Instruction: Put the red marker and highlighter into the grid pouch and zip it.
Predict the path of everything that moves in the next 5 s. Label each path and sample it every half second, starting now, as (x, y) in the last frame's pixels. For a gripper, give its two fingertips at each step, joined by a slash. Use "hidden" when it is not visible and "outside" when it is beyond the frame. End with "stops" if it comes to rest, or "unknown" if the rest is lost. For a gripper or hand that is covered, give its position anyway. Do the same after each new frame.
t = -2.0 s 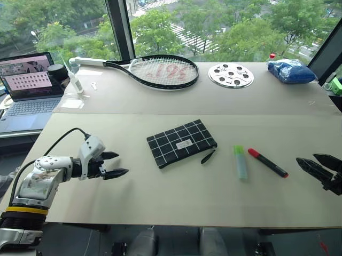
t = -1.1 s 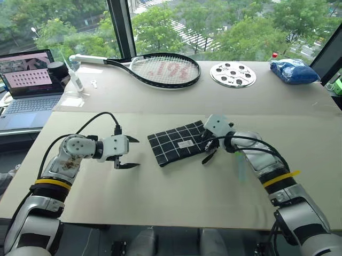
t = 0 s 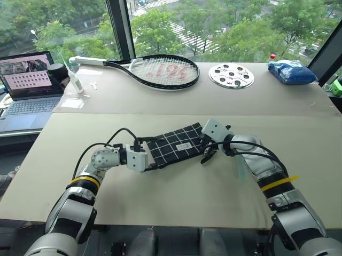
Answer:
black grid pouch: (181, 146) (181, 146) (181, 145) (177, 142) (174, 134) (176, 133) (178, 133) (179, 133) (178, 135) (178, 138) (181, 134)
left gripper: (165, 139)/(165, 165) (169, 144)/(168, 166) (175, 153)/(175, 156) (172, 152)/(172, 155) (166, 141)/(166, 145) (167, 140)/(167, 143) stops
right gripper: (200, 150)/(198, 140) (200, 150)/(198, 140) (200, 150)/(198, 140) (201, 138)/(203, 134) (212, 142)/(226, 136) (208, 138)/(217, 133) (204, 133)/(209, 129) (198, 131)/(200, 129) (192, 143)/(196, 140) (187, 155)/(191, 151) (204, 137)/(207, 134)

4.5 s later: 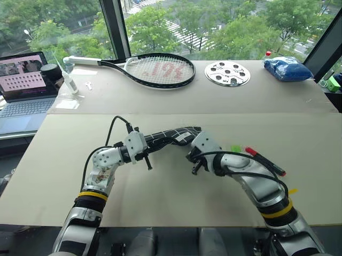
black grid pouch: (178, 138) (181, 134) (183, 133) (184, 132) (183, 132) (183, 132) (184, 132) (184, 132) (183, 134) (183, 137) (183, 139)
right gripper: (187, 155)/(191, 151) (204, 137)/(207, 134) (205, 143)/(215, 138) (203, 148)/(216, 142) (205, 143)/(215, 138) (203, 137)/(206, 135) (218, 128)/(220, 126) (216, 127)/(218, 125) (196, 142)/(198, 140) (183, 150)/(186, 148) (178, 148)/(181, 144)

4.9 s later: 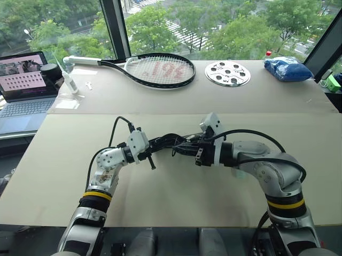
black grid pouch: (182, 141) (187, 133) (190, 138) (190, 138) (190, 139) (192, 143) stops
black marker with red cap: hidden (269, 163) (269, 163) (271, 160) (273, 157) (245, 127) (238, 140) (236, 140) (236, 139) hidden hidden
left gripper: (171, 137)/(171, 140) (172, 137)/(172, 140) (171, 140)/(171, 144) (171, 141)/(171, 145) (170, 142)/(170, 146) (175, 148)/(175, 151) (175, 146)/(175, 149) (176, 146)/(176, 149) (177, 148)/(177, 151) stops
right gripper: (173, 149)/(175, 146) (199, 142)/(207, 134) (269, 153)/(280, 144) (271, 158)/(279, 153) (272, 162)/(277, 159) (251, 132)/(253, 125) (243, 143)/(245, 137) (241, 143)/(243, 136) (232, 144)/(234, 137) (210, 146)/(211, 140) (187, 148)/(188, 142)

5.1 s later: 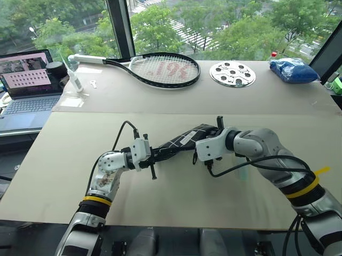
green highlighter: (241, 163) (241, 163) (241, 163) (241, 163) (240, 163) (236, 162) (240, 136) (240, 136) (215, 140) hidden hidden
right gripper: (185, 148)/(186, 139) (216, 137)/(218, 119) (231, 136)/(239, 123) (234, 152)/(244, 143) (236, 165)/(246, 158) (236, 169)/(243, 164) (241, 145)/(247, 136) (242, 141)/(246, 132) (219, 143)/(220, 135) (191, 149)/(192, 140) (220, 122)/(229, 101)

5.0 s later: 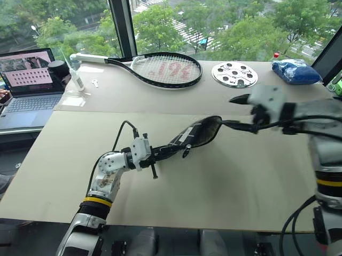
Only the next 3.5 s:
black grid pouch: (190, 138) (193, 142) (193, 142) (193, 143) (194, 143) (197, 144) (207, 156) (200, 165)
left gripper: (178, 148)/(178, 151) (177, 150)/(177, 153) (177, 149)/(177, 153) (177, 149)/(177, 153) (177, 149)/(177, 152) (179, 149)/(179, 152) (186, 155)/(185, 159) (169, 153)/(168, 170)
right gripper: (220, 122)/(229, 101) (208, 178)/(215, 165) (182, 163)/(188, 157) (200, 154)/(203, 151) (241, 146)/(245, 142) (258, 153)/(266, 146) (258, 158)/(267, 149) (264, 159)/(275, 151)

